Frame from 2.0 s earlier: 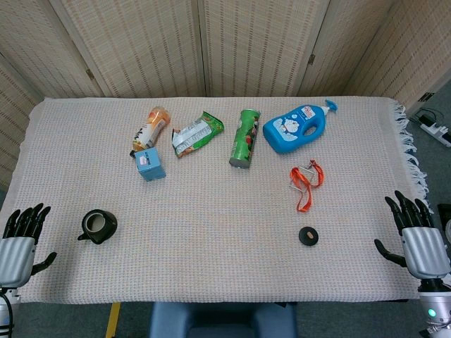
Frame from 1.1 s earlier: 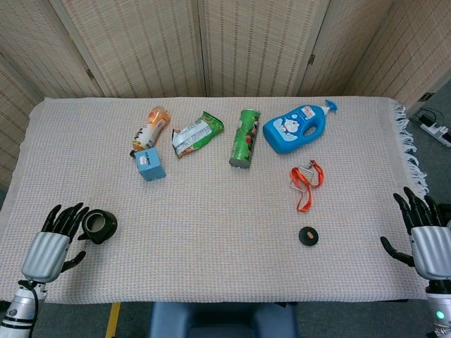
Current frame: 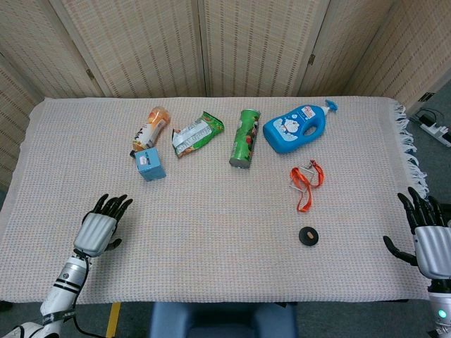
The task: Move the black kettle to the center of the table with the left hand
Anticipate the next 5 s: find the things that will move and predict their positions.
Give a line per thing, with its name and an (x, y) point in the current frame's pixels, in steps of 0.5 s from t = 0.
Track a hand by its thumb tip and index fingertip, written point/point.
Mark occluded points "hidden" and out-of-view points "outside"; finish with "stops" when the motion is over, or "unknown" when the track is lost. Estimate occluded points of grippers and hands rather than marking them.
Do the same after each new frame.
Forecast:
black kettle: (99, 226) (95, 224) (94, 222) (107, 217) (154, 220) (195, 222) (199, 213) stops
left robot hand: (121, 240)/(132, 200) (94, 233)/(99, 204) (82, 227)/(84, 211) (95, 221)/(102, 205) (143, 215)/(151, 204) (188, 217)/(201, 207) (199, 208)/(208, 197) (204, 204)/(211, 173) (202, 202)/(209, 165) (182, 205)/(194, 167) (136, 205)/(142, 167)
right robot hand: (385, 237)/(398, 194) (381, 237)/(395, 194) (381, 237)/(394, 194) (384, 238)/(398, 195) (386, 237)/(402, 194) (393, 239)/(409, 197) (393, 239)/(409, 197) (393, 240)/(410, 198) (393, 240)/(410, 198) (387, 241)/(401, 198) (358, 241)/(360, 198)

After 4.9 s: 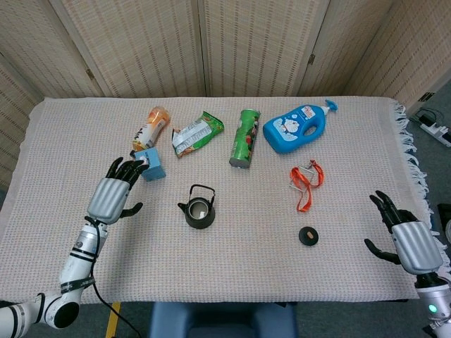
round black kettle lid: (308, 236) (308, 236) (308, 236) (308, 236) (308, 236) (308, 236) (310, 237) (310, 237) (301, 230) (256, 219) (213, 212)
left robot hand: (142, 204)/(148, 166) (115, 210)/(119, 173) (109, 217)/(113, 181) (107, 218)/(111, 182) (104, 218)/(108, 182) (103, 218)/(106, 183) (100, 219)/(103, 184) stops
right robot hand: (366, 239)/(371, 196) (326, 246)/(317, 206) (317, 250)/(307, 217) (312, 250)/(303, 223) (309, 249)/(300, 225) (308, 248)/(301, 226) (307, 247)/(301, 227) (306, 246)/(302, 227) (296, 240)/(292, 220) (253, 229)/(245, 208) (213, 223)/(203, 203)

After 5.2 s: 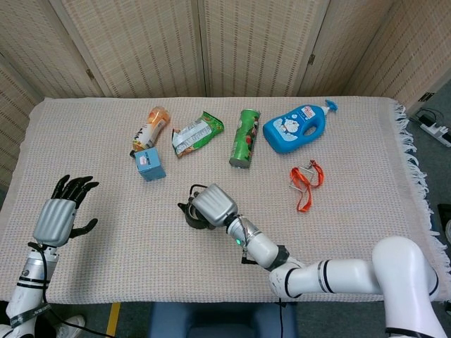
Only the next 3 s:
left robot hand: (97, 220)/(99, 183) (95, 220)/(97, 183) (97, 220)/(99, 184) (99, 221)/(102, 184) (96, 221)/(98, 184) (86, 220)/(85, 183) (59, 229)/(54, 193)
right robot hand: (200, 222)/(190, 202) (195, 218)/(182, 197) (195, 219)/(180, 195) (199, 224)/(185, 200) (206, 222)/(194, 199) (242, 217)/(229, 186) (326, 229)/(324, 188)

